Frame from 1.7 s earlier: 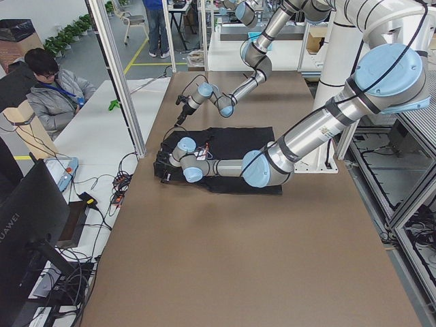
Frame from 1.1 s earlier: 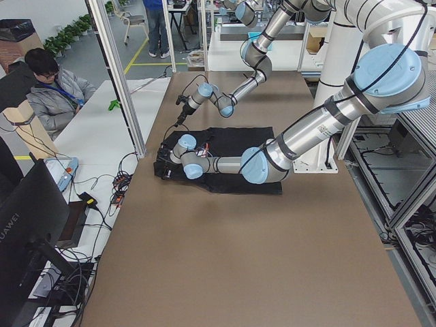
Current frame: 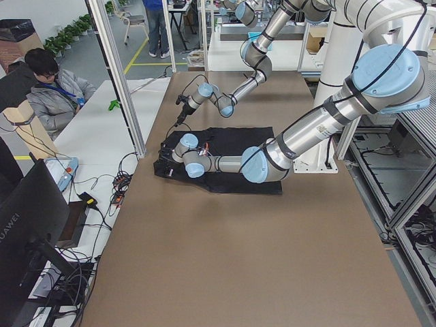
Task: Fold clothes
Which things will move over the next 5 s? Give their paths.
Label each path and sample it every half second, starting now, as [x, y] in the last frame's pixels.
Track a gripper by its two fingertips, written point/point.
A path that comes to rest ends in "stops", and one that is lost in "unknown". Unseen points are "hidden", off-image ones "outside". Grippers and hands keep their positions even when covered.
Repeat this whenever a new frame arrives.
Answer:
left gripper: [167, 176]/[169, 177] [160, 177]/[162, 178] [155, 178]/[157, 179] [153, 181]/[158, 181] [155, 184]/[162, 183] [177, 184]/[184, 183] [199, 184]/[206, 183] [227, 187]/[235, 187] [241, 190]/[249, 189] [243, 190]/[251, 188] [244, 190]/[252, 188]
right gripper: [175, 127]/[177, 127] [175, 127]/[177, 127] [176, 127]/[178, 127] [177, 126]/[179, 127] [182, 125]/[184, 125] [201, 122]/[203, 123] [220, 119]/[221, 120] [242, 118]/[244, 119] [255, 121]/[257, 122] [261, 125]/[262, 126] [265, 128]/[266, 130]

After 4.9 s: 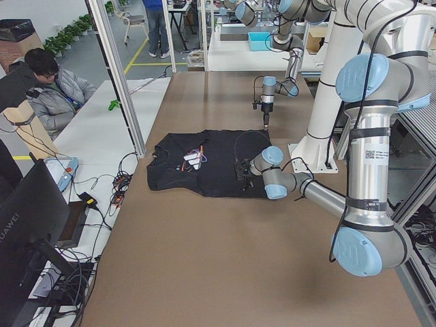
left gripper: [244, 190]/[252, 188] [244, 191]/[252, 189] [244, 191]/[252, 189] [247, 192]/[255, 190] [249, 193]/[258, 190] [260, 196]/[269, 193] [271, 199]/[279, 196] [275, 202]/[282, 200] [278, 200]/[282, 200] [280, 192]/[284, 192] [285, 184]/[288, 184]
right gripper: [265, 128]/[266, 129] [265, 130]/[266, 131] [265, 131]/[266, 132] [265, 130]/[266, 131] [264, 130]/[266, 131] [264, 129]/[265, 129] [264, 127]/[265, 127] [264, 127]/[265, 127] [264, 126]/[265, 126] [264, 125]/[265, 125] [269, 119]/[270, 119]

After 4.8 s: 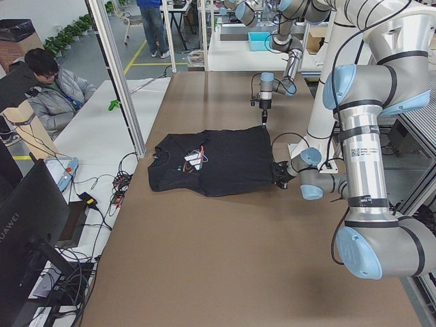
black printed T-shirt: [214, 161] [226, 159] [234, 156] [236, 155] [238, 154] [239, 154] [236, 155] [232, 156] [229, 157] [227, 157] [224, 157]
left gripper: [281, 188]/[284, 188] [289, 179]/[291, 179] [292, 172]/[294, 172] [286, 168]/[288, 168] [280, 163]/[282, 163] [271, 161]/[274, 161] [254, 165]/[256, 165] [236, 169]/[238, 169] [221, 174]/[223, 174] [216, 180]/[218, 180] [212, 186]/[214, 186]
right gripper: [264, 125]/[265, 125] [275, 114]/[276, 114] [280, 104]/[281, 104] [273, 99]/[274, 99] [266, 93]/[267, 93] [257, 91]/[259, 91] [245, 99]/[247, 99] [233, 108]/[234, 108] [222, 115]/[224, 115] [219, 115]/[220, 115] [216, 114]/[217, 114]

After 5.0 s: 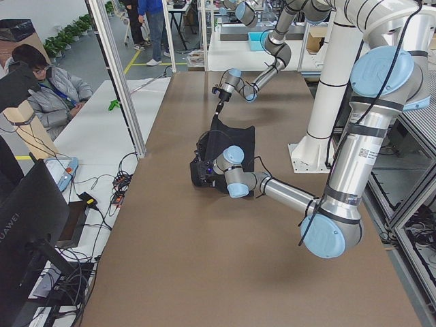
left gripper: [212, 186]/[214, 186] [210, 186]/[212, 186] [207, 185]/[209, 185] [205, 186]/[207, 185] [202, 186]/[206, 186] [199, 187]/[204, 186] [197, 187]/[203, 185] [196, 185]/[202, 183] stops
right gripper: [216, 114]/[217, 114] [214, 115]/[215, 115] [211, 115]/[213, 115] [209, 115]/[211, 115] [208, 115]/[210, 116] [207, 116]/[210, 116] [211, 117]/[214, 117] [225, 120]/[229, 119] [236, 122]/[240, 121] [240, 123]/[245, 122] [243, 123]/[246, 123]

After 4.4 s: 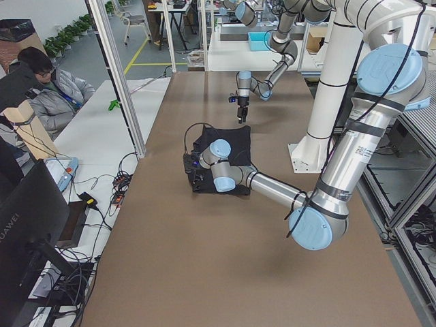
black printed T-shirt: [221, 160] [221, 160] [221, 160] [222, 160] [231, 159] [239, 158] [247, 157] stops
left gripper: [195, 185]/[202, 182] [195, 185]/[202, 182] [195, 185]/[202, 182] [195, 185]/[202, 182] [195, 185]/[202, 182] [194, 185]/[202, 182] [195, 185]/[203, 182] [217, 189]/[225, 187] [231, 192]/[239, 190] [243, 195]/[252, 193] [247, 201]/[254, 198]
right gripper: [240, 123]/[245, 122] [242, 123]/[246, 122] [245, 123]/[247, 123] [249, 124]/[251, 124] [262, 126]/[264, 126] [275, 128]/[277, 128] [287, 130]/[289, 129] [266, 125]/[269, 124] [259, 124]/[262, 122] [254, 123]/[258, 121] [254, 123]/[257, 121]

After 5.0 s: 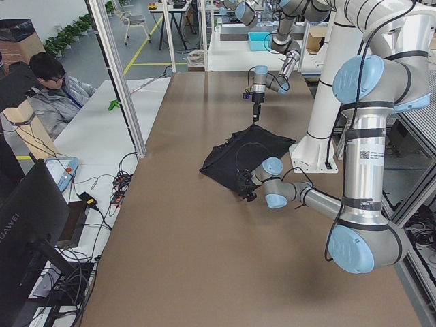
black printed T-shirt: [247, 157] [247, 156] [247, 156] [245, 156] [241, 157] [238, 158] [232, 156] [226, 154] [222, 154] stops
left gripper: [247, 201]/[254, 198] [248, 197]/[254, 195] [250, 193]/[254, 192] [246, 189]/[249, 189] [234, 187]/[237, 187] [222, 184]/[225, 184] [208, 175]/[211, 175] [194, 166]/[197, 167] [182, 162]/[186, 162] [175, 164]/[180, 162] [172, 166]/[179, 164]
right gripper: [254, 123]/[258, 121] [254, 123]/[257, 121] [254, 123]/[257, 121] [253, 123]/[257, 121] [253, 122]/[257, 121] [253, 122]/[257, 121] [253, 122]/[257, 121] [253, 122]/[256, 121] [252, 123]/[255, 122] [249, 124]/[252, 123] [245, 125]/[247, 125]

